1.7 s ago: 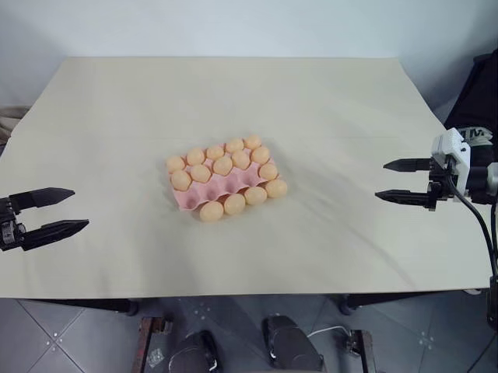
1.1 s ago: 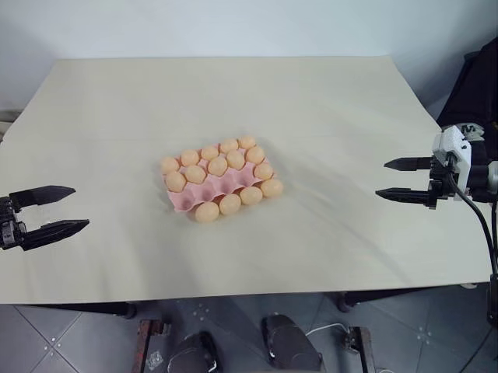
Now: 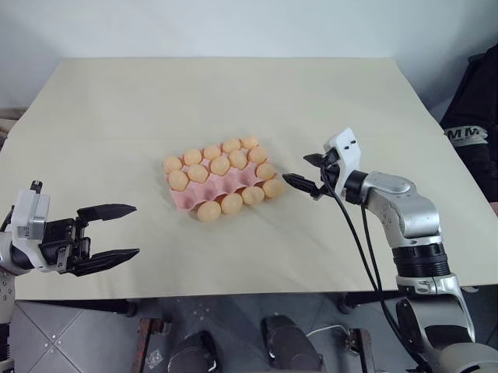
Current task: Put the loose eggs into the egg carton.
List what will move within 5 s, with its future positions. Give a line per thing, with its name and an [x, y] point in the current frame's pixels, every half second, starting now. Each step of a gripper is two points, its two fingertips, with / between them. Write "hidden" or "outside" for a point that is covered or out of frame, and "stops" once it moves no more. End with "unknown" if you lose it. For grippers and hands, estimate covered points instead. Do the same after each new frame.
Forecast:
light brown egg: [273, 188] [273, 188] [275, 187] [281, 172] [252, 160] [237, 166] [247, 172] [253, 174] stops
light brown egg: [209, 211] [207, 212] [207, 212] [206, 212] [207, 212] [207, 212] [208, 212] [214, 211] stops
light brown egg: [231, 204] [230, 204] [229, 204] [229, 204] [229, 204] [229, 204] [231, 204] [237, 204] stops
left gripper: [137, 208]/[140, 249] [139, 203]/[144, 243] [141, 199]/[148, 238] [142, 196]/[149, 236] [138, 196]/[146, 235] [133, 197]/[143, 236] [129, 195]/[140, 234] [128, 189]/[138, 228] stops
right gripper: [303, 157]/[282, 176] [289, 168]/[269, 186] [282, 176]/[263, 192] [286, 164]/[268, 177] [258, 150]/[239, 166] [240, 155]/[221, 174] [260, 152]/[243, 177] [312, 165]/[301, 196] [329, 193]/[321, 224] [282, 185]/[265, 209] [272, 183]/[254, 205]

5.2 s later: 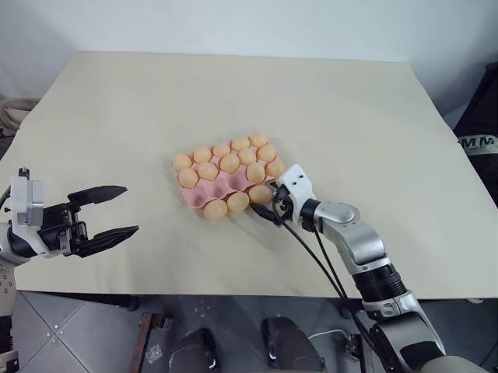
light brown egg: [261, 194] [275, 183] [250, 174] [226, 176] [231, 176] [236, 177] [237, 177] [240, 177] [242, 177] stops
left gripper: [128, 189]/[139, 227] [128, 189]/[139, 226] [127, 190]/[140, 228] [126, 192]/[139, 230] [124, 191]/[139, 229] [124, 188]/[140, 225] [118, 193]/[133, 226] [155, 208]/[178, 237] [195, 209]/[223, 229] [210, 207]/[241, 222] [210, 207]/[237, 219]
right gripper: [268, 183]/[250, 204] [281, 174]/[263, 190] [256, 167]/[238, 182] [230, 166]/[213, 183] [226, 160]/[207, 183] [276, 165]/[265, 193] [341, 177]/[337, 207] [350, 171]/[347, 202] [343, 164]/[340, 193] [337, 166]/[335, 195] [337, 168]/[334, 198]

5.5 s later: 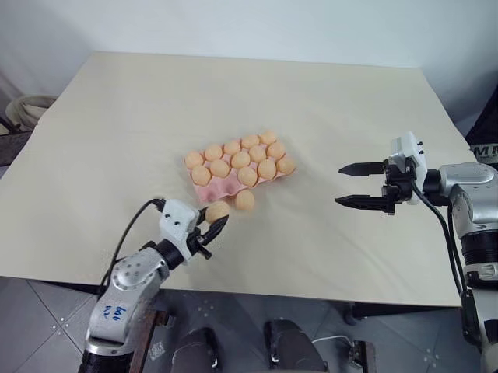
light brown egg: [217, 212] [222, 186] [234, 175] [231, 178] [231, 178] [233, 179] [234, 179] [232, 179] [233, 179] stops
light brown egg: [244, 200] [246, 200] [247, 199] [245, 198] [243, 196] [244, 197] [246, 197] [244, 197] [247, 196] [257, 202] [260, 199]
left gripper: [209, 207]/[229, 215] [212, 180]/[232, 190] [227, 167]/[246, 180] [231, 164]/[252, 186] [216, 175]/[238, 199] [149, 215]/[175, 236] [167, 205]/[194, 228] [226, 186]/[255, 203] [242, 187]/[275, 201] [244, 194]/[270, 211] [248, 192]/[266, 200]
right gripper: [338, 171]/[335, 200] [342, 172]/[337, 201] [345, 174]/[340, 203] [347, 175]/[341, 203] [349, 172]/[344, 201] [361, 164]/[357, 195] [364, 164]/[360, 194] [364, 164]/[360, 194] [362, 169]/[358, 200] stops

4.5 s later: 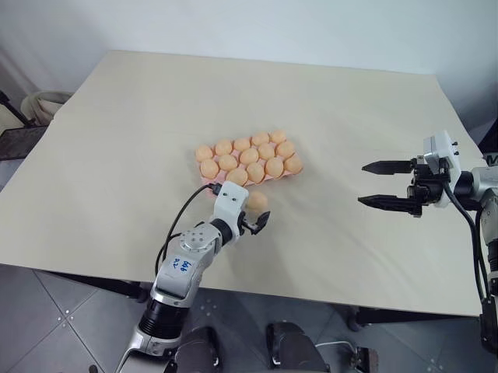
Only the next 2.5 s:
light brown egg: [257, 202] [260, 199] [249, 189] [208, 183] [214, 185] [212, 186]
left gripper: [244, 194]/[270, 211] [248, 192]/[266, 200] [237, 183]/[255, 192] [197, 180]/[214, 185] [203, 177]/[226, 190] [167, 190]/[191, 212]

